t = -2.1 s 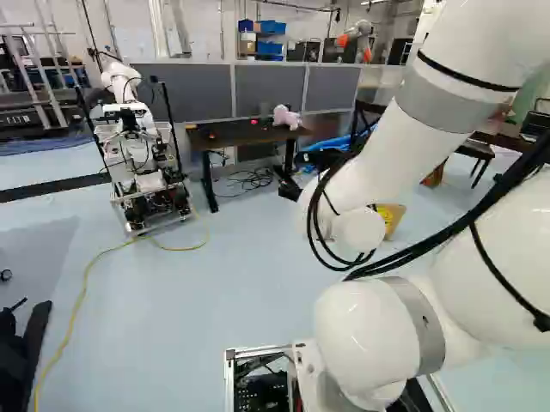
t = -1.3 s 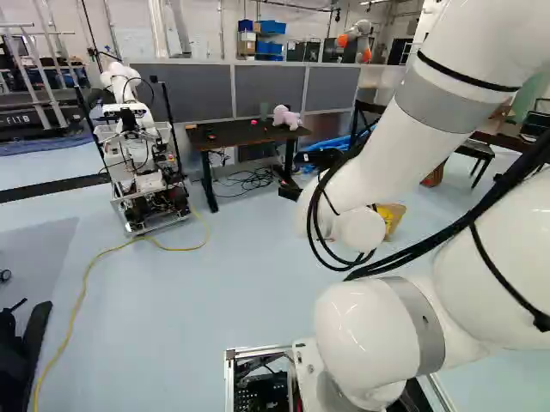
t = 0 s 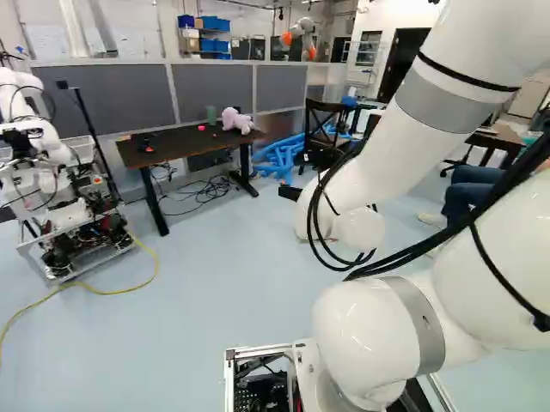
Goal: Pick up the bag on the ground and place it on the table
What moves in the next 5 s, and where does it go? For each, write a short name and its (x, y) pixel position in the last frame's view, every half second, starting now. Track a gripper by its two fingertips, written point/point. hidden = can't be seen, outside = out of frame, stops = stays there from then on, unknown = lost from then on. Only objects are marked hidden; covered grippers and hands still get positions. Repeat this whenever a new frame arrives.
yellow printed burlap tote bag: (327, 220) (308, 224) (303, 235) (299, 245) (298, 257) (302, 273) (305, 282) stops

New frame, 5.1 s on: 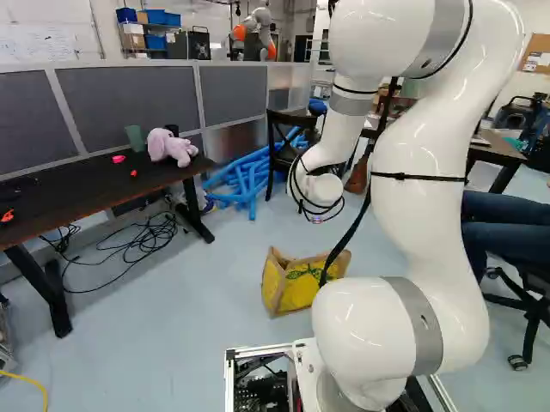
robot's right gripper: (293, 192)/(323, 195) (292, 201)/(321, 204) (292, 207)/(319, 215) (292, 210)/(317, 225) (293, 214)/(313, 234) (294, 218)/(310, 242) (295, 224)/(310, 247) (296, 230)/(311, 253) (297, 237)/(311, 259) (298, 244)/(312, 266) (300, 251)/(313, 273)

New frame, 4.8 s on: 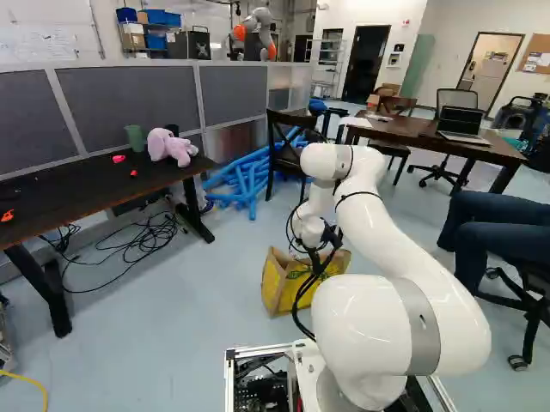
yellow printed burlap tote bag: (305, 282) (305, 282) (305, 282) (304, 282) (300, 282) (296, 282) (294, 282) (289, 282) (287, 284) (284, 289) (283, 294)
robot's right gripper: (299, 248)/(312, 271) (301, 255)/(314, 277) (303, 258)/(316, 280) (306, 264)/(312, 276) (309, 269)/(309, 270) (306, 265)/(306, 266) (302, 261)/(303, 262) (299, 260)/(300, 261) (297, 262)/(297, 263) (295, 267)/(296, 268) (296, 273)/(297, 274)

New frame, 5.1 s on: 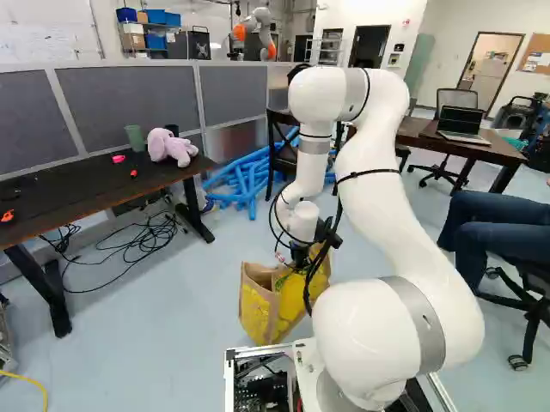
yellow printed burlap tote bag: (283, 295) (284, 294) (284, 290) (283, 285) (281, 281) (280, 277) (280, 273) (281, 268) (283, 261) (285, 254) (287, 246)
robot's right gripper: (296, 274)/(297, 275) (298, 272)/(299, 273) (299, 268)/(299, 269) (299, 262)/(299, 263) (297, 256)/(298, 258) (296, 251)/(297, 252) (297, 244)/(298, 245) (299, 237)/(300, 238) (300, 228)/(301, 229) (303, 220)/(304, 220) (306, 211)/(307, 212)

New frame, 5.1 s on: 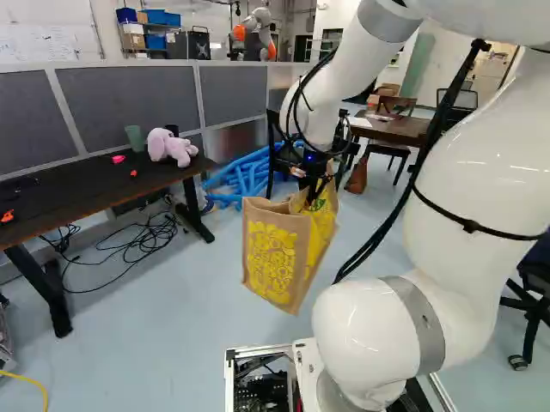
yellow printed burlap tote bag: (288, 245) (287, 236) (286, 231) (285, 224) (285, 212) (282, 197) (270, 182) (257, 171) (253, 169) stops
robot's right gripper: (306, 210)/(307, 210) (307, 201)/(308, 202) (305, 193)/(307, 193) (307, 186)/(309, 187) (309, 176)/(311, 177) (307, 161)/(309, 161) (294, 148)/(295, 148) (283, 138)/(285, 138) (280, 133)/(281, 134) stops

